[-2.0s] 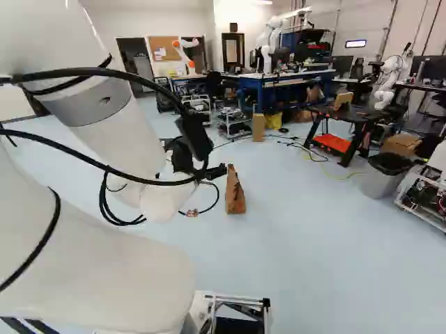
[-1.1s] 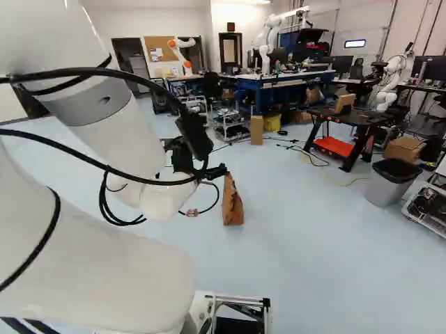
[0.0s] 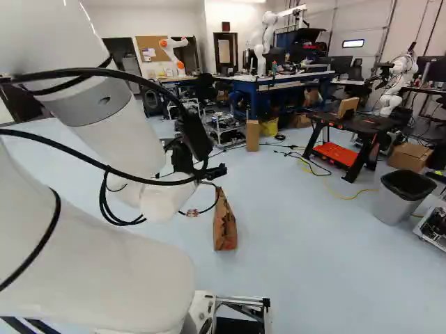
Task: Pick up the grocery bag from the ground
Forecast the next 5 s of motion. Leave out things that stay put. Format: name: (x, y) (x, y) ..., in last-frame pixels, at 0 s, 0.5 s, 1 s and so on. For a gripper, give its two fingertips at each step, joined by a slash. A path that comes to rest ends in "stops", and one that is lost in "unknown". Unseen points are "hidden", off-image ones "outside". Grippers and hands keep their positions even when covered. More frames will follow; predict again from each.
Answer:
brown paper grocery bag: (225, 221) (222, 232) (219, 244) (218, 249) stops
robot's right gripper: (193, 165)/(224, 165) (193, 165)/(224, 165) (193, 165)/(224, 165) (193, 164)/(224, 164) (195, 161)/(224, 161) (197, 160)/(225, 160) (197, 161)/(223, 161) (194, 171)/(219, 170) (193, 187)/(218, 186) (194, 201)/(219, 200) (196, 206)/(221, 206)

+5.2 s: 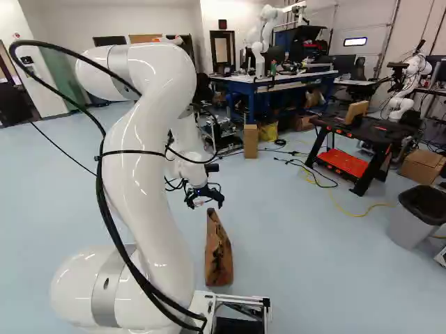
robot's right gripper: (197, 208)/(221, 208) (198, 213)/(222, 212) (199, 217)/(222, 217) (200, 222)/(223, 221) (200, 229)/(223, 222) (201, 233)/(223, 226) (202, 237)/(223, 230) (203, 241)/(224, 233) (204, 244)/(224, 237) (208, 244)/(220, 240) (214, 243)/(215, 242)

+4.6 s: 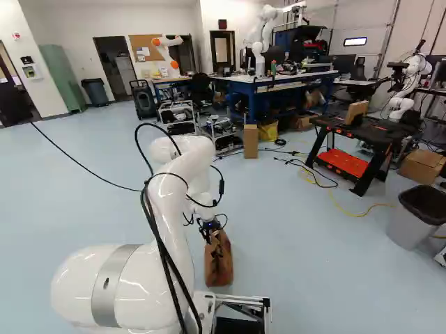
brown paper grocery bag: (218, 250) (218, 250) (219, 248) (219, 244) (218, 241) (217, 237) (217, 233) (216, 229) (215, 225) (213, 223) (211, 222)
robot's right gripper: (210, 244)/(219, 241) (214, 243)/(215, 242) (214, 240)/(214, 240) (213, 236)/(214, 236) (212, 233)/(213, 232) (212, 229)/(213, 228) (211, 224)/(212, 224) (210, 220)/(211, 220) (210, 216)/(211, 215) (208, 214)/(209, 213) (205, 212)/(206, 212)

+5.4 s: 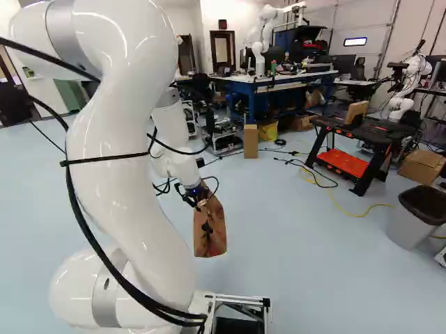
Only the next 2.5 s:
brown paper grocery bag: (210, 221) (209, 219) (209, 212) (209, 201) (209, 189) (209, 179)
robot's right gripper: (204, 210)/(205, 210) (203, 209)/(204, 209) (204, 206)/(205, 206) (205, 199)/(206, 198) (207, 187)/(208, 187) (208, 176)/(209, 176)

